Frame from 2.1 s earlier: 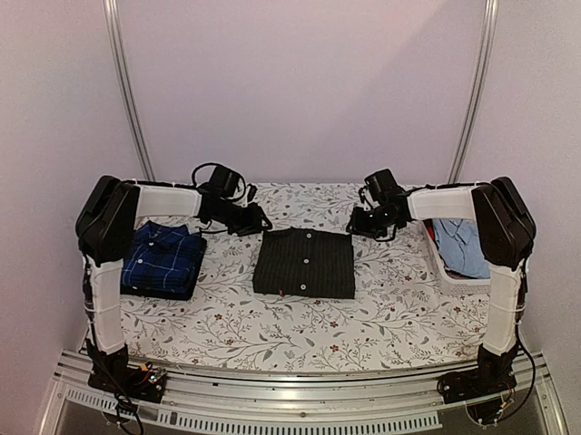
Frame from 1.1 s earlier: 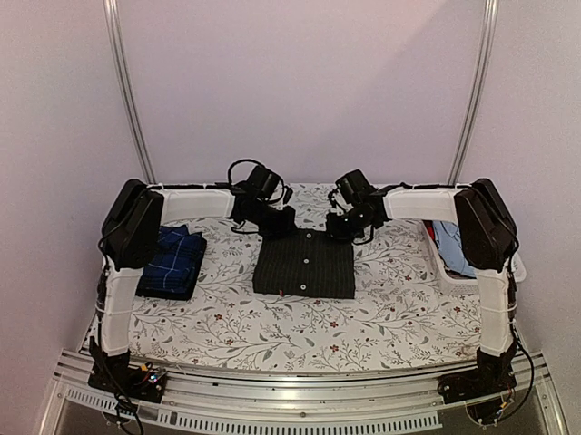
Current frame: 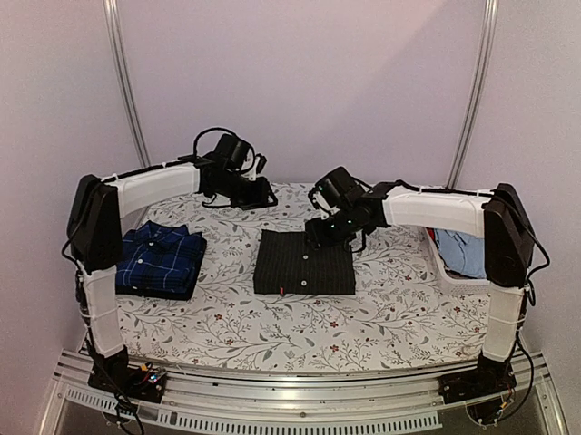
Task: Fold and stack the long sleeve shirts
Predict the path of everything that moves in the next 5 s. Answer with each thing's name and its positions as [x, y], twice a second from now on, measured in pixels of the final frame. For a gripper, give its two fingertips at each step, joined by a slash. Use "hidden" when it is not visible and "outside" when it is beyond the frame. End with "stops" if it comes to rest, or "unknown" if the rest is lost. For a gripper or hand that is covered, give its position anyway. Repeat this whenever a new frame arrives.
dark pinstriped shirt: [304, 263] [304, 263] [304, 265] [304, 265] [304, 265] [304, 265] [304, 265] [299, 265] [288, 265] [278, 265] [272, 259]
robot's left gripper: [269, 206]/[277, 204] [271, 282]/[276, 281] [269, 287]/[274, 286] [259, 264]/[265, 262] [254, 273]/[265, 270] [253, 269]/[264, 266] [254, 269]/[265, 267] [261, 267]/[261, 267] [251, 264]/[251, 264] [236, 254]/[236, 254] [236, 244]/[236, 244]
robot's right gripper: [307, 242]/[326, 238] [308, 282]/[328, 277] [309, 283]/[333, 277] [302, 275]/[325, 269] [302, 269]/[328, 263] [342, 284]/[354, 282] [343, 285]/[355, 284] [341, 278]/[355, 277] [333, 257]/[346, 257] [324, 266]/[329, 266] [319, 273]/[324, 273]

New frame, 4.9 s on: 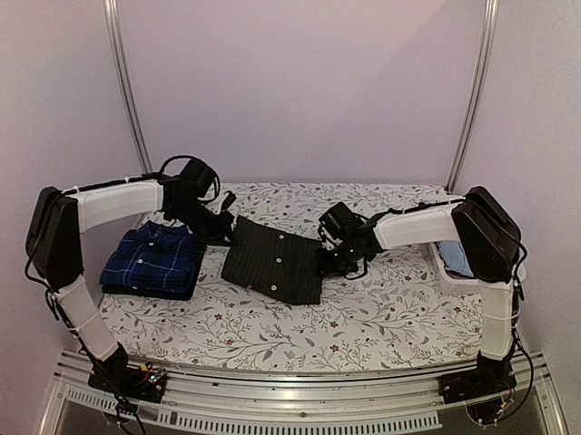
dark pinstriped shirt: [275, 262] [260, 246] [239, 228] [237, 236] [249, 247] [275, 260] [282, 265] [283, 264] [285, 264] [305, 274] [306, 275]
robot's left gripper: [236, 244]/[236, 244] [237, 217]/[237, 217] [243, 186]/[243, 186] [244, 199]/[244, 199] [242, 205]/[242, 205] [335, 247]/[350, 246] [251, 229]/[266, 223] [231, 252]/[246, 246] [250, 257]/[256, 255] [262, 261]/[274, 258] [263, 251]/[267, 250]
robot's right gripper: [319, 273]/[324, 273] [302, 268]/[306, 268] [247, 264]/[252, 265] [246, 271]/[254, 273] [282, 263]/[292, 265] [351, 223]/[366, 228] [321, 254]/[340, 256] [311, 259]/[330, 260] [323, 266]/[323, 266] [347, 278]/[353, 278] [340, 247]/[353, 247]

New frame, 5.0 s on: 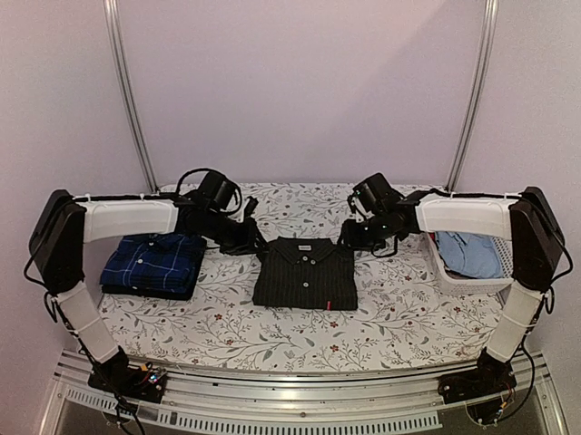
dark pinstriped shirt: [306, 275] [307, 273] [308, 271] [310, 270] [310, 270] [310, 270] [310, 270] [311, 270] [311, 270] [311, 270] [317, 269]
robot's left gripper: [265, 250]/[269, 249] [273, 270]/[276, 269] [256, 272]/[266, 270] [254, 256]/[266, 251] [261, 247]/[273, 242] [265, 251]/[274, 246] [274, 244]/[274, 244] [277, 236]/[278, 236] [268, 232]/[276, 229] [238, 228]/[250, 224] [200, 251]/[214, 246]
robot's right gripper: [338, 245]/[351, 245] [298, 252]/[309, 251] [306, 256]/[318, 256] [297, 255]/[312, 253] [316, 247]/[334, 246] [330, 269]/[346, 267] [337, 309]/[352, 304] [335, 307]/[350, 304] [337, 305]/[355, 302] [288, 251]/[310, 250] [284, 279]/[303, 279]

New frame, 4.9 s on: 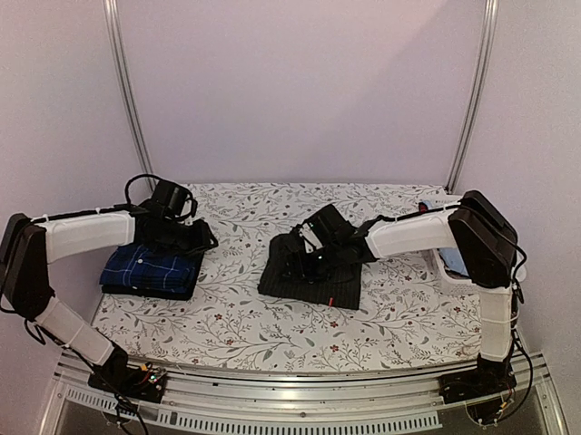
dark pinstriped shirt: [311, 270] [341, 267] [352, 264] stops
blue plaid shirt: [154, 257] [154, 257] [154, 257] [153, 258] [153, 258] [155, 259] [175, 268] [190, 275] [196, 277] stops
black folded shirt: [155, 268] [155, 268] [155, 268] [154, 269] [153, 269] [155, 270] [176, 279] [191, 285] [197, 288] stops
robot's left gripper: [203, 249]/[217, 244] [190, 262]/[204, 258] [191, 271]/[205, 269] [188, 293]/[199, 292] [180, 295]/[192, 296] [183, 294]/[183, 294] [224, 286]/[224, 286] [245, 317]/[247, 317] [278, 278]/[292, 279] [292, 270]/[304, 268] [302, 280]/[311, 277]
robot's right gripper: [281, 277]/[300, 277] [314, 273]/[333, 276] [321, 264]/[345, 265] [310, 223]/[337, 225] [309, 220]/[336, 221] [309, 223]/[336, 224] [319, 226]/[347, 227] [333, 245]/[363, 246] [349, 240]/[378, 242] [340, 237]/[363, 237] [340, 242]/[363, 242]

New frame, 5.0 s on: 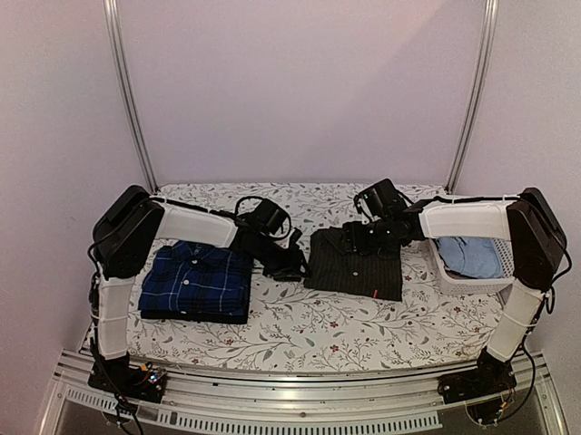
dark pinstriped shirt: [354, 264] [348, 266] [329, 280] [329, 280] [329, 280] [329, 280] [327, 279] [312, 273] [256, 255] [196, 255] [184, 265]
robot's left gripper: [301, 279]/[311, 276] [304, 288]/[304, 288] [279, 307]/[281, 306] [276, 276]/[287, 274] [276, 280]/[287, 279] [280, 281]/[288, 281] [289, 279]/[289, 279] [287, 256]/[287, 256] [235, 232]/[235, 232] [166, 241]/[166, 241] [151, 250]/[151, 250]
robot's right gripper: [340, 242]/[363, 242] [337, 241]/[360, 240] [345, 254]/[368, 252] [360, 266]/[383, 266] [370, 273]/[390, 275] [364, 278]/[382, 278] [366, 276]/[366, 276] [355, 259]/[355, 259] [304, 225]/[304, 225] [226, 241]/[226, 241] [218, 253]/[218, 253]

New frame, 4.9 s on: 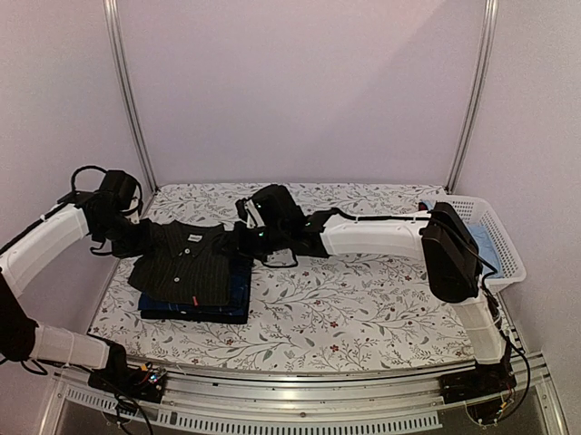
dark pinstriped shirt: [183, 264] [190, 273] [192, 275] [192, 275] [192, 275] [175, 278] [153, 282] [143, 285] stops
blue plaid shirt: [196, 277] [196, 277] [196, 277] [196, 277] [196, 277] [180, 282] [159, 289] [149, 291] stops
black folded shirt: [197, 288] [197, 288] [197, 288] [197, 288] [197, 288] [181, 292] [160, 298] [150, 300] stops
robot's left gripper: [151, 250]/[151, 250] [134, 259]/[161, 250] [160, 246]/[192, 234] [231, 253]/[265, 246] [262, 264]/[296, 261] [251, 274]/[284, 270] [209, 283]/[241, 276] [199, 279]/[231, 271] [219, 234]/[250, 227] [245, 191]/[275, 186] [248, 175]/[278, 170]
robot's right gripper: [218, 253]/[218, 253] [234, 266]/[251, 272] [248, 224]/[279, 229] [293, 205]/[328, 210] [321, 200]/[358, 204] [326, 201]/[364, 202] [327, 203]/[365, 202] [330, 206]/[367, 205] [330, 205]/[368, 205] [346, 178]/[384, 184] [360, 170]/[398, 177]

